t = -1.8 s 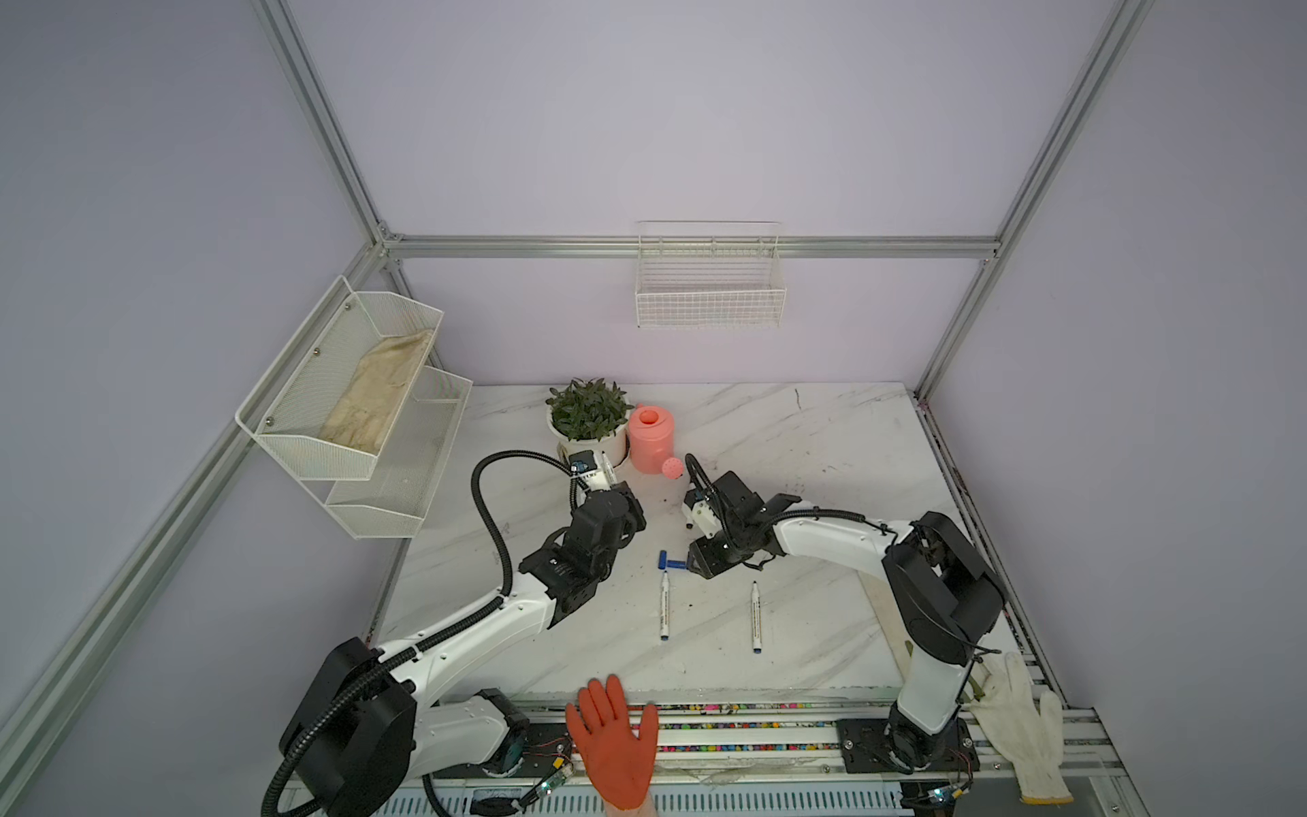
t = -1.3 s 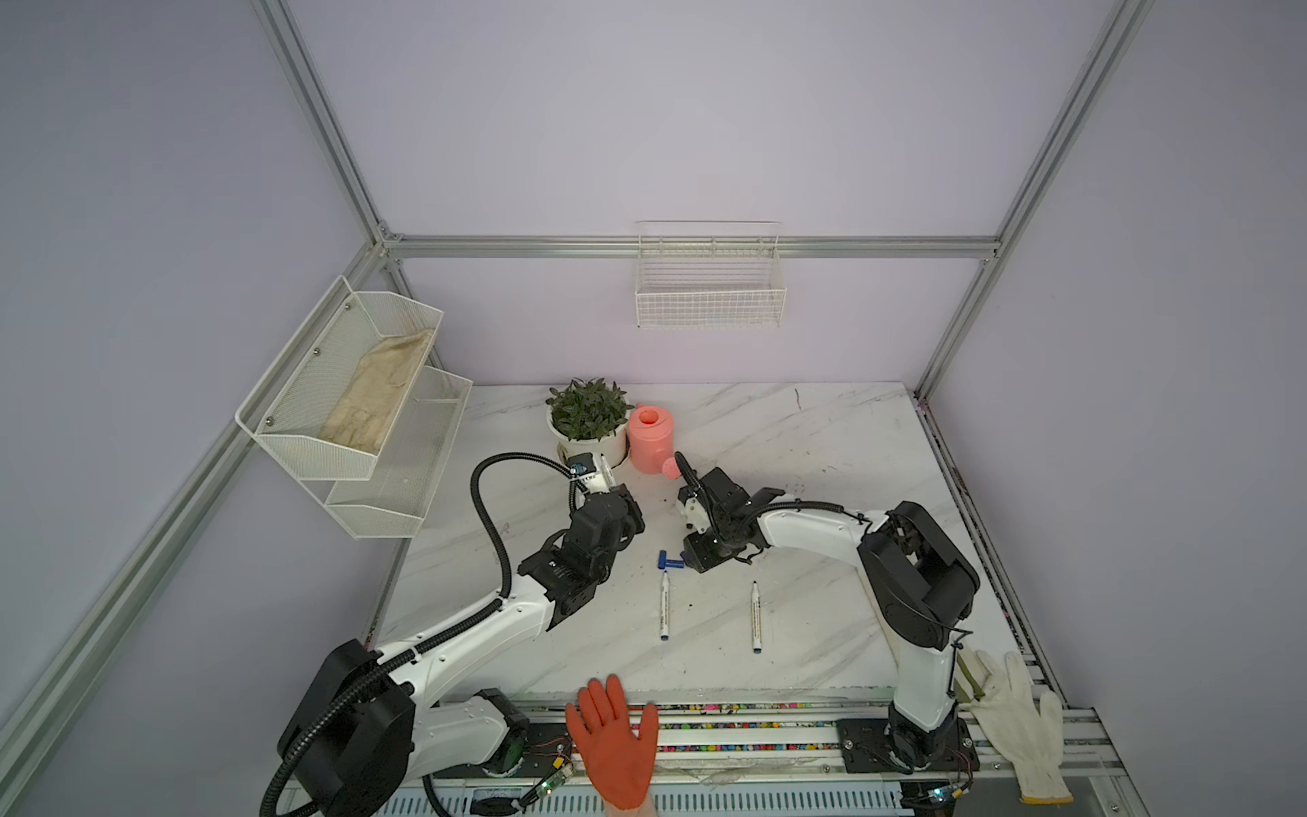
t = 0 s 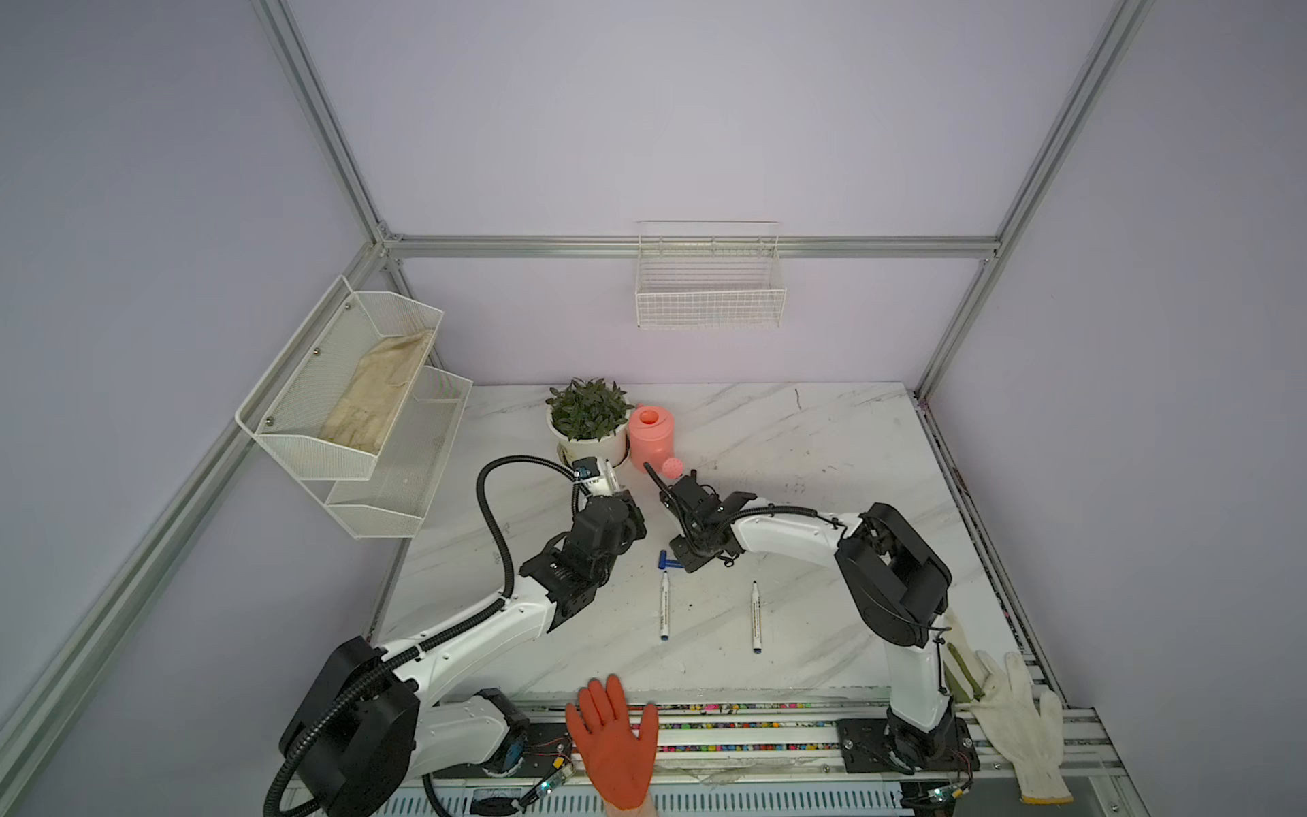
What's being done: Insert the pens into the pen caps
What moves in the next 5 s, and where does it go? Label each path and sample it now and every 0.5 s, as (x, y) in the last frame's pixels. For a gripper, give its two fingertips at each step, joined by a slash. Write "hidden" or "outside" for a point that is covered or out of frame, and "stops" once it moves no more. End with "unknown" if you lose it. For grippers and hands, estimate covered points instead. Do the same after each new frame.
white marker pen: (615, 484) (640, 494) (681, 506) (693, 507) (696, 505) (699, 502) (700, 500) (702, 499) (706, 494) stops
blue pen cap: (676, 564) (676, 564) (676, 564) (676, 564) (676, 564) (676, 564) (686, 525) (702, 464) (707, 459) stops
robot's left gripper: (622, 495)/(627, 494) (640, 501)/(644, 501) (694, 516)/(698, 518) (700, 519)/(704, 521) (701, 515)/(705, 517) (708, 510)/(711, 511) (708, 509)/(712, 511) (708, 506)/(711, 508) (714, 495)/(718, 497) (715, 489)/(718, 491) (717, 479)/(720, 482)
robot's right gripper: (688, 553)/(695, 548) (705, 512)/(710, 510) (703, 452)/(706, 451) (693, 461)/(696, 460) (693, 464)/(697, 463) (697, 461)/(700, 460) (699, 461)/(702, 459) (701, 463)/(704, 461) (707, 459)/(709, 457) stops

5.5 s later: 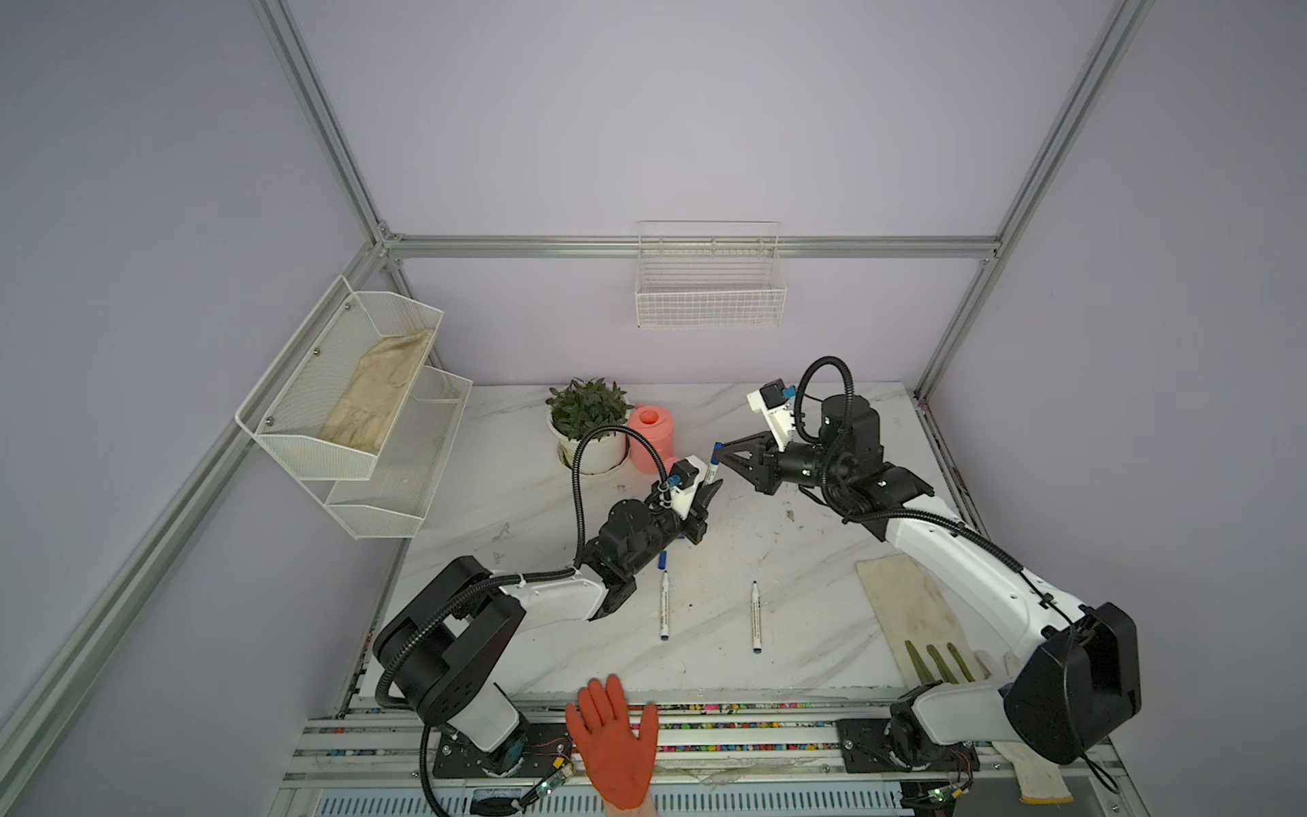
robot's right gripper: (715, 458)/(718, 455) (712, 483)/(726, 472) (707, 443)/(721, 432) (688, 454)/(698, 445) (691, 448)/(695, 445) (693, 462)/(698, 459) (701, 462)/(704, 461) (695, 463)/(700, 461) (698, 451)/(703, 449) (687, 465)/(692, 463) (688, 456)/(694, 453)

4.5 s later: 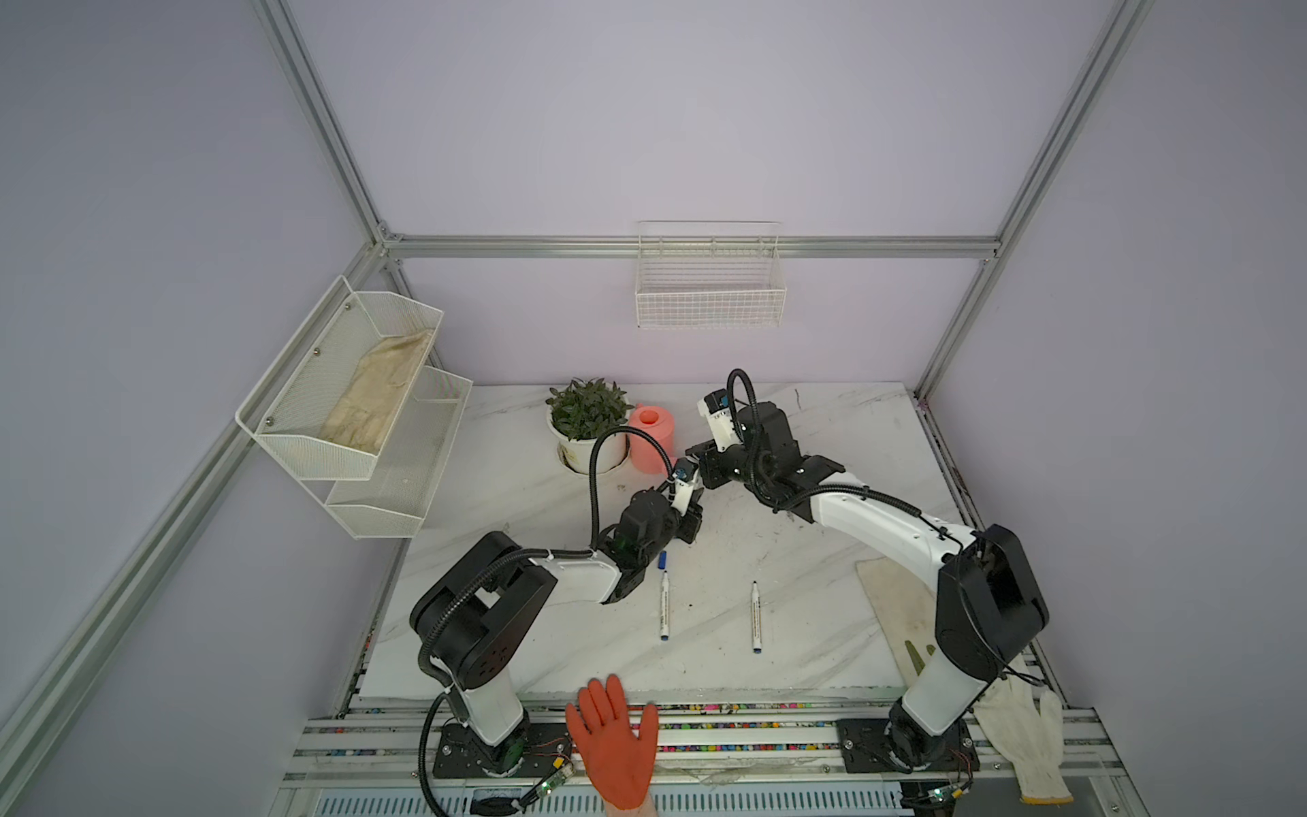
white marker pen: (694, 486) (699, 483) (697, 478) (709, 487) (713, 506) (711, 504) hidden hidden (707, 517) stops
blue pen cap: (705, 462) (708, 456) (707, 452) (716, 460) (718, 479) (711, 476) hidden hidden hidden hidden (713, 492)
robot's left gripper: (697, 482)/(700, 484) (702, 475)/(706, 477) (707, 470)/(710, 472) (715, 490)/(719, 493) (726, 504)/(729, 506) (719, 508)/(722, 509) (725, 502)/(729, 503) (714, 514)/(721, 516) (705, 506)/(718, 509) (682, 483)/(704, 487) (651, 589)/(677, 601)
robot's right gripper: (687, 464)/(692, 462) (689, 456)/(694, 454) (694, 446)/(699, 444) (700, 461)/(704, 459) (705, 476)/(721, 475) (760, 417)/(780, 418) (762, 426)/(782, 429) (763, 426)/(781, 429) (763, 432)/(780, 435) stops

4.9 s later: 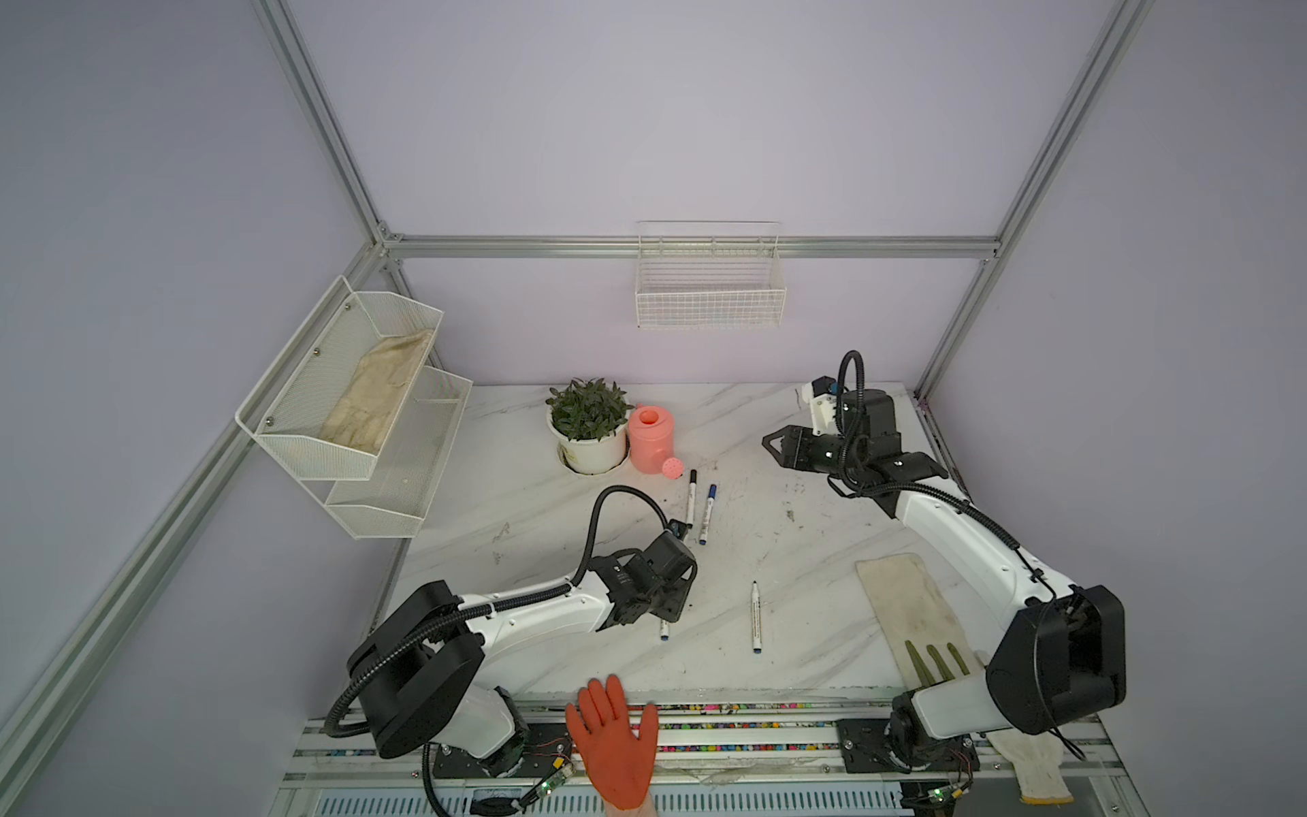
white marker pen: (664, 607) (657, 603) (669, 558) (690, 495) (691, 482) (688, 482) (684, 482) (636, 479) (592, 487) (575, 491) (570, 496)
robot's left gripper: (653, 582)/(681, 594) (652, 605)/(660, 608) (667, 585)/(670, 586) (694, 486)/(697, 486) (698, 483)/(701, 483) (700, 487)/(703, 487) (697, 489)/(707, 491) (686, 486)/(690, 486) (602, 508)/(606, 506) (590, 513)/(594, 511) (584, 515)/(589, 512)
robot's right gripper: (765, 439)/(783, 442) (765, 440)/(783, 442) (760, 443)/(778, 444) (700, 480)/(716, 475) (692, 469)/(706, 466) (687, 466)/(690, 465) (683, 463)/(686, 462) (680, 467)/(693, 464) (652, 557)/(670, 546) stops

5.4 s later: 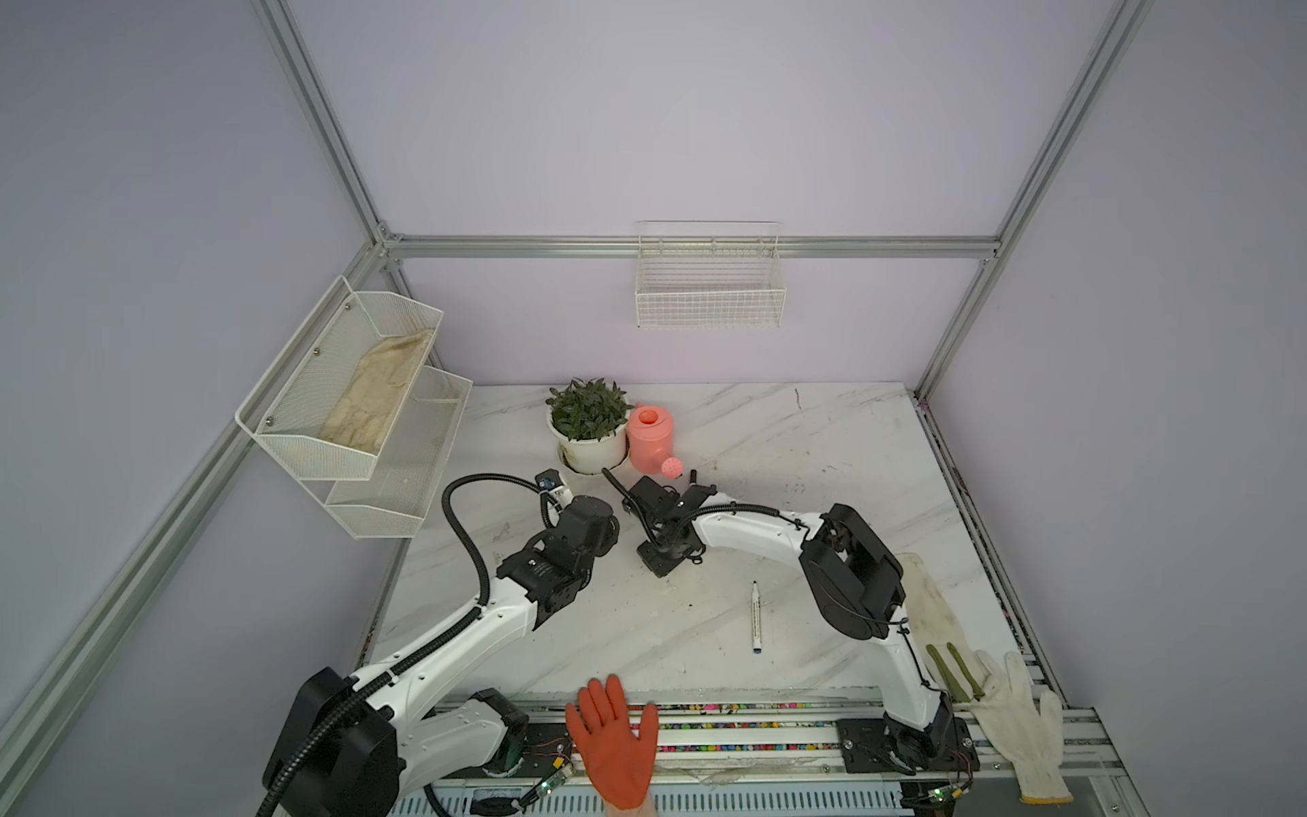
white marker pen: (570, 496) (590, 496) (678, 511) (685, 511) (690, 511) (690, 511) (690, 511) (691, 510) (695, 506) stops
blue pen cap: hidden hidden (704, 436) (697, 455) stops
robot's left gripper: (585, 515)/(590, 513) (604, 521)/(609, 520) (686, 530)/(690, 531) (701, 532)/(704, 534) (702, 525)/(706, 527) (703, 525)/(706, 527) (702, 524)/(706, 527) (702, 524)/(706, 526) (705, 516)/(708, 518) stops
robot's right gripper: (657, 563)/(669, 552) (665, 548)/(670, 544) (701, 437)/(706, 436) (688, 468)/(691, 466) stops

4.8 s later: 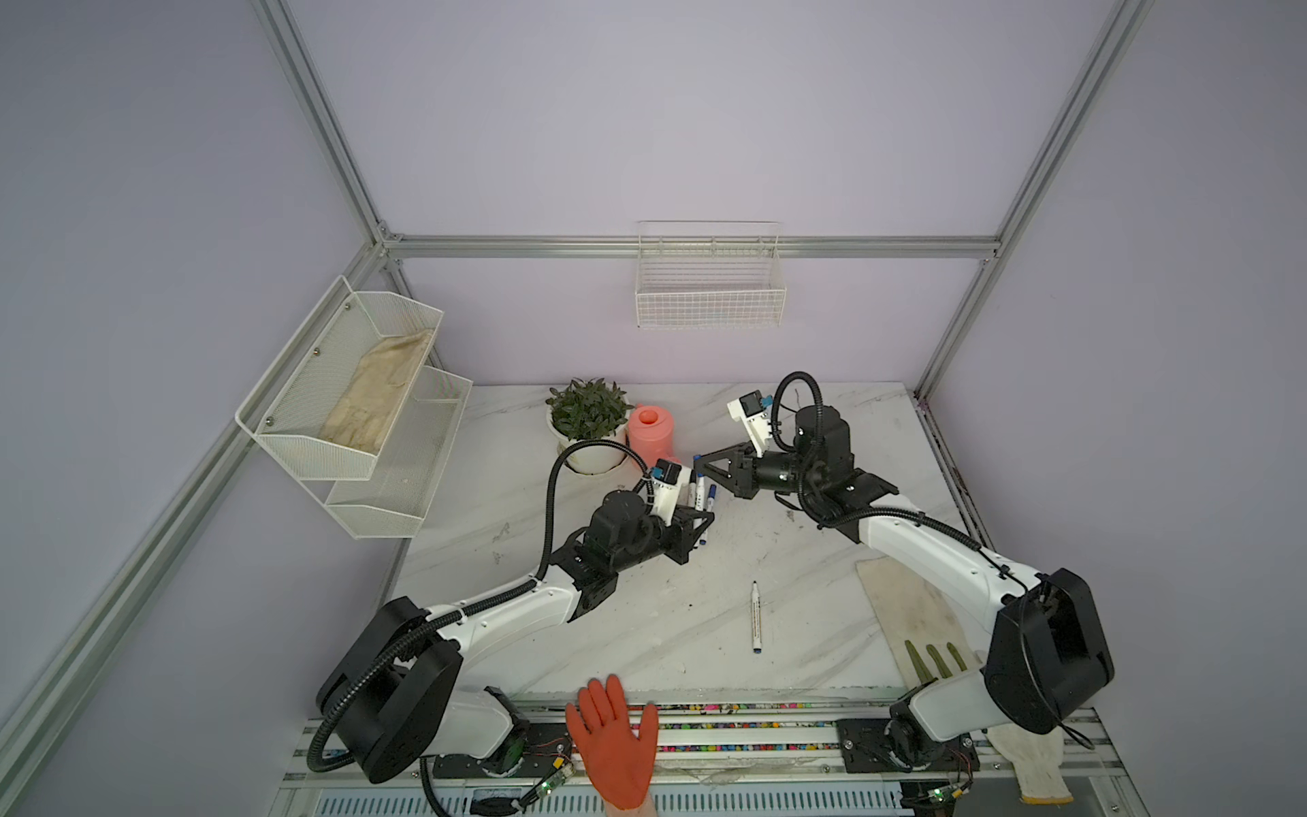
robot's left gripper: (707, 512)/(711, 514) (706, 505)/(710, 507) (709, 504)/(712, 506) (702, 494)/(705, 497) (702, 493)/(706, 496) (702, 477)/(706, 480) (702, 479)/(706, 482) (703, 484)/(707, 487) (704, 486)/(708, 488) (701, 492)/(705, 494) (690, 492)/(693, 493)

